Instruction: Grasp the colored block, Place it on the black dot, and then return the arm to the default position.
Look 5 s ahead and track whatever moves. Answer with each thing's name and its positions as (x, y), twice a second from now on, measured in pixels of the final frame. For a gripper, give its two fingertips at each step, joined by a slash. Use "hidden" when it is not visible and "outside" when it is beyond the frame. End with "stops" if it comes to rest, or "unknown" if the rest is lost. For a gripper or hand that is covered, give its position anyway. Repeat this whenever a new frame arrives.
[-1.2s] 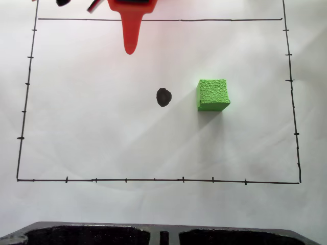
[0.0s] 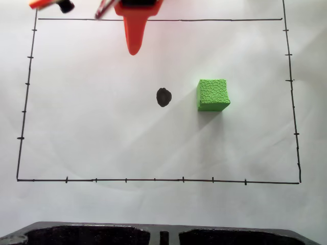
green textured block: (213, 95) (213, 95) (213, 95) (213, 95) (213, 95) (213, 95) (213, 95) (213, 95) (212, 95) (199, 93) (180, 92)
orange robot gripper: (133, 54)/(134, 50) (163, 61)/(163, 54) (193, 67)/(193, 59) (201, 86)/(203, 65) (204, 109)/(207, 73) (213, 125)/(217, 77) (215, 125)/(218, 80) (213, 118)/(215, 83) (212, 109)/(213, 84) (200, 106)/(199, 84) (182, 106)/(178, 83)

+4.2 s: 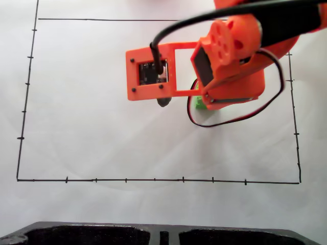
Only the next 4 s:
green textured block: (211, 94) (191, 93) (172, 91) (164, 93) stops
orange robot gripper: (211, 107)/(212, 84) (193, 106)/(191, 83) (175, 105)/(170, 82) (167, 108)/(162, 83) (164, 101)/(154, 70) (159, 88)/(141, 45) (146, 63)/(127, 21) (126, 19)/(125, 10) (133, 32)/(133, 27)

